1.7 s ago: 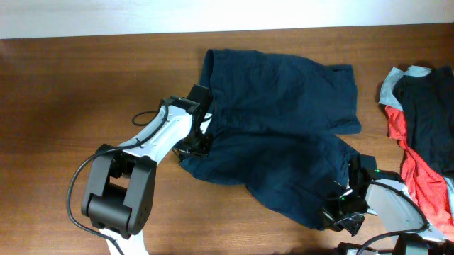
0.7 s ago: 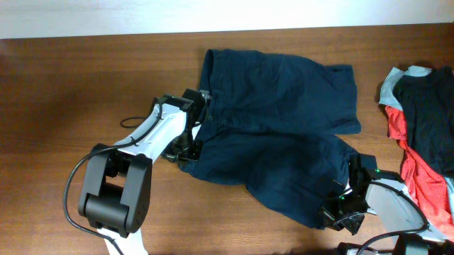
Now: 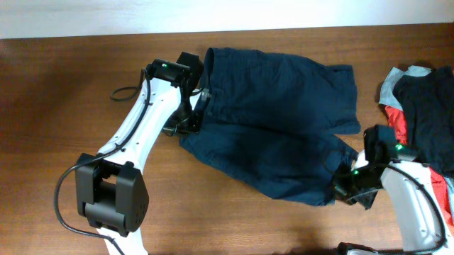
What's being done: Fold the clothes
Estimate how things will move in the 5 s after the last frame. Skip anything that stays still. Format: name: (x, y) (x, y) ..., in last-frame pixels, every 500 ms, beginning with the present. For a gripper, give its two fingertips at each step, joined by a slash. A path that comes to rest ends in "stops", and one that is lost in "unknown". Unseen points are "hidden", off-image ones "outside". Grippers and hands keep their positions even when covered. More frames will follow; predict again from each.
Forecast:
navy blue shorts: (274, 124) (267, 125) (262, 121) (262, 115) (262, 109) (262, 103) (259, 97) (254, 91) (253, 88) stops
robot's left gripper: (183, 137)/(183, 137) (177, 147)/(177, 147) (175, 141)/(175, 141) (176, 121)/(176, 121) (172, 91)/(172, 91) (169, 72)/(169, 72) (164, 57)/(164, 57) (170, 47)/(170, 47) (178, 39)/(178, 39) (182, 44)/(182, 44) (175, 49)/(181, 48)
robot's right gripper: (332, 196)/(332, 197) (341, 191)/(342, 191) (350, 171)/(350, 171) (358, 147)/(358, 147) (360, 129)/(360, 129) (363, 103)/(363, 103) (354, 91)/(354, 91) (348, 73)/(349, 73) (344, 64)/(344, 64) (335, 69)/(335, 69) (333, 68)/(336, 69)

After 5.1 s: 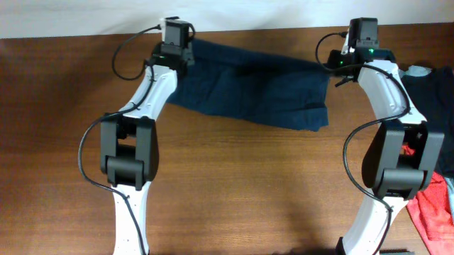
navy blue shorts: (250, 85) (250, 84) (249, 82) (248, 83) (253, 95) (266, 105) (276, 110) (274, 110) (269, 109) (262, 106) (260, 106)
robot's left gripper: (162, 49)/(181, 46) (154, 43)/(181, 40) (176, 55)/(183, 54) (182, 78)/(182, 78) (182, 92)/(182, 92) (193, 96)/(193, 96) (200, 65)/(200, 65) (221, 85)/(221, 85) (207, 84)/(207, 84) (182, 67)/(182, 67) (221, 78)/(221, 78)
robot's right gripper: (330, 65)/(345, 68) (325, 62)/(343, 65) (308, 76)/(308, 76) (306, 112)/(307, 112) (316, 129)/(317, 129) (347, 137)/(347, 138) (326, 99)/(327, 99) (303, 99)/(303, 99) (328, 109)/(328, 109) (345, 112)/(345, 112) (308, 101)/(308, 101)

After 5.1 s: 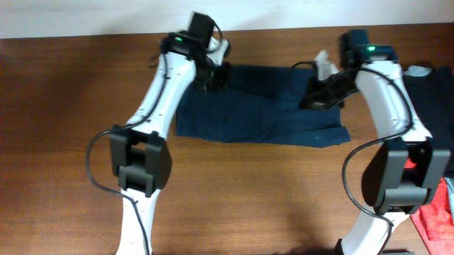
robot's left gripper: (228, 90)/(228, 90) (233, 112)/(233, 112) (230, 120)/(230, 120) (226, 120)/(226, 120) (214, 104)/(214, 104) (228, 96)/(228, 96) (232, 112)/(232, 112) (231, 115)/(231, 115) (230, 115)/(230, 115) (234, 96)/(234, 96) (242, 102)/(242, 102)
robot's right gripper: (297, 107)/(297, 107) (279, 128)/(279, 128) (296, 145)/(296, 145) (327, 148)/(327, 148) (335, 149)/(335, 149) (302, 115)/(302, 115) (267, 114)/(267, 114) (265, 125)/(265, 125) (312, 131)/(312, 131) (315, 130)/(316, 130) (315, 130)/(316, 130)

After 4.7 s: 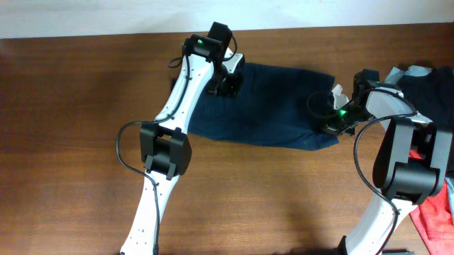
robot's left gripper: (235, 96)/(235, 96) (244, 104)/(244, 104) (245, 101)/(245, 101) (250, 85)/(250, 85) (249, 90)/(249, 90) (252, 69)/(252, 69) (251, 75)/(251, 75) (250, 64)/(250, 64) (240, 87)/(240, 87) (243, 96)/(243, 96) (250, 86)/(250, 86)

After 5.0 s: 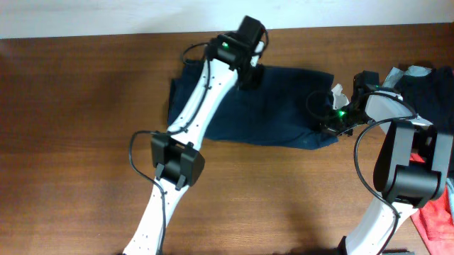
robot's left gripper: (250, 86)/(250, 86) (255, 114)/(255, 114) (253, 97)/(253, 97) (247, 110)/(247, 110) (246, 112)/(246, 112) (248, 116)/(248, 116) (246, 126)/(246, 126) (246, 122)/(246, 122) (249, 136)/(249, 136) (245, 139)/(245, 139) (243, 117)/(243, 117)

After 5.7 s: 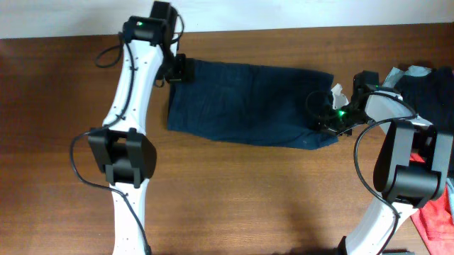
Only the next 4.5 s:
robot's left gripper: (157, 84)/(190, 82) (160, 113)/(188, 108) (165, 112)/(185, 108) (175, 112)/(178, 112) stops
robot's right gripper: (311, 128)/(316, 130) (311, 128)/(316, 130) (311, 128)/(315, 129) (327, 107)/(332, 109) (352, 107)/(371, 117) (335, 118)/(353, 125) (321, 111)/(336, 113) (311, 112)/(327, 111) (310, 111)/(323, 111) (317, 105)/(317, 105)

